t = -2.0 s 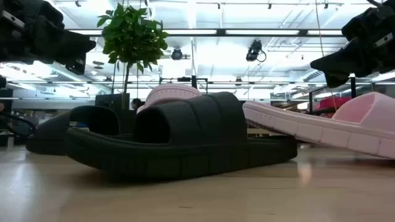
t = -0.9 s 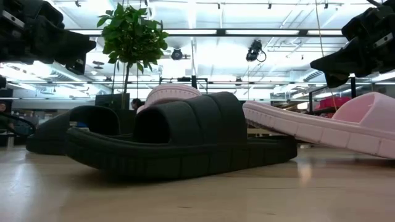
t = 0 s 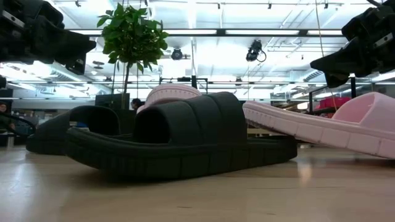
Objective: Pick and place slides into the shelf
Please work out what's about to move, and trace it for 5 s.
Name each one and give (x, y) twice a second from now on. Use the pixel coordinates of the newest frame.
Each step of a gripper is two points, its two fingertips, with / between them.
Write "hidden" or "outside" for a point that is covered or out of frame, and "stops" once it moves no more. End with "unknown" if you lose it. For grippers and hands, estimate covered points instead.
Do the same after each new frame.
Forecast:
robot's left gripper: (94, 45)/(89, 40) (95, 45)/(88, 40) (94, 44)/(89, 40) (94, 45)/(89, 40) (95, 44)/(89, 39) (98, 36)/(93, 30) (101, 44)/(96, 38) (87, 45)/(84, 40) (87, 20)/(84, 17) (103, 0)/outside (104, 6)/(100, 1)
robot's right gripper: (312, 66)/(311, 67) (312, 66)/(311, 67) (312, 66)/(311, 67) (312, 66)/(311, 67) (311, 65)/(311, 65) (310, 40)/(309, 41) (332, 38)/(329, 42) outside outside outside outside

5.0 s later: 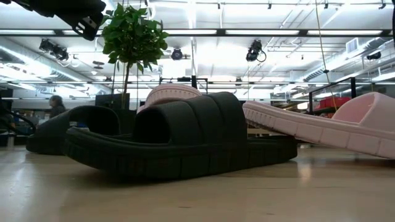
pink slide sandal: (346, 126) (346, 126) (344, 127) (338, 129) (329, 105) (320, 75) (291, 35) (278, 22) (265, 10) (255, 2) (253, 0)
black slide sandal: (180, 139) (180, 139) (179, 140) (172, 141) (170, 142) stops
robot's left gripper: (104, 6)/(100, 1) (104, 6)/(100, 2) (103, 6)/(100, 3) (103, 6)/(100, 3) (103, 6)/(100, 3) (103, 6)/(100, 3) (101, 9)/(100, 8) (102, 9)/(101, 8) outside outside outside
robot's right gripper: outside outside outside outside outside outside (336, 38)/(336, 38) (303, 33)/(303, 33) (293, 6)/(293, 6) outside outside

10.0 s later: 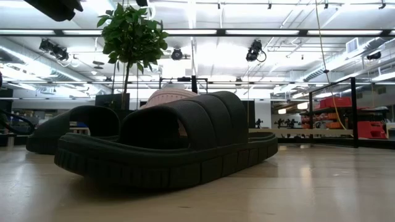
pink slide sandal: hidden hidden hidden hidden hidden (247, 4) hidden (293, 16) (296, 28) (299, 33) (288, 41)
robot's left gripper: outside outside outside outside outside outside (263, 2)/outside (268, 36)/(269, 30) (269, 48)/(270, 43) (274, 45)/(276, 39) (267, 51)/(268, 45)
robot's right gripper: outside outside outside outside outside outside outside outside (337, 3)/outside (318, 23)/(310, 12) (316, 30)/(307, 19)

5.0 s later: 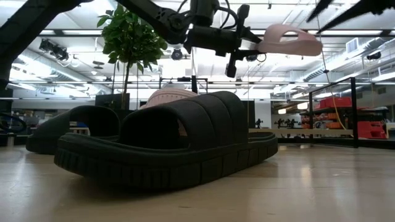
pink slide sandal: (288, 41) (285, 38) (280, 35) (276, 33) (276, 30) (275, 31) (278, 19) (279, 20) (278, 20) (276, 25) (296, 37)
robot's left gripper: (267, 51)/(268, 45) (265, 47)/(267, 41) (251, 41)/(253, 35) (251, 40)/(253, 34) (259, 33)/(261, 27) (258, 35)/(260, 29) (260, 27)/(262, 21) (263, 23)/(264, 17) (264, 21)/(266, 15) (261, 27)/(264, 9) (255, 31)/(258, 15)
robot's right gripper: (316, 30)/(307, 19) outside (293, 19)/(290, 14) (321, 12)/(321, 12) (342, 14)/(334, 16) (326, 21)/(313, 18) (293, 19)/(286, 7) (285, 20)/(280, 8) (282, 18)/(281, 17) (285, 19)/(285, 18) (299, 17)/(299, 17)

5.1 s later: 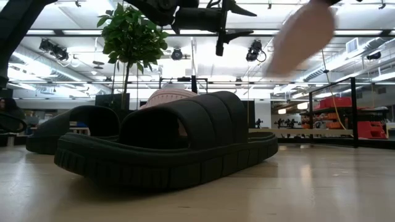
pink slide sandal: (301, 39) (299, 53) (313, 74) (314, 68) (312, 81) (310, 93) (308, 102) (309, 106) (313, 110) (317, 113) (319, 115)
robot's left gripper: (254, 30)/(257, 14) (259, 20)/(259, 3) outside (234, 10)/outside (201, 14)/outside (184, 21)/(191, 6) (173, 34)/(181, 21) (168, 42)/(176, 31) stops
robot's right gripper: (303, 20)/(303, 20) (300, 31)/(300, 31) (309, 52)/(309, 52) (312, 48)/(312, 48) (305, 55)/(305, 55) (304, 77)/(304, 77) (303, 85)/(303, 85) (306, 89)/(306, 89) (312, 96)/(312, 96) (319, 100)/(319, 100) (323, 103)/(321, 101)

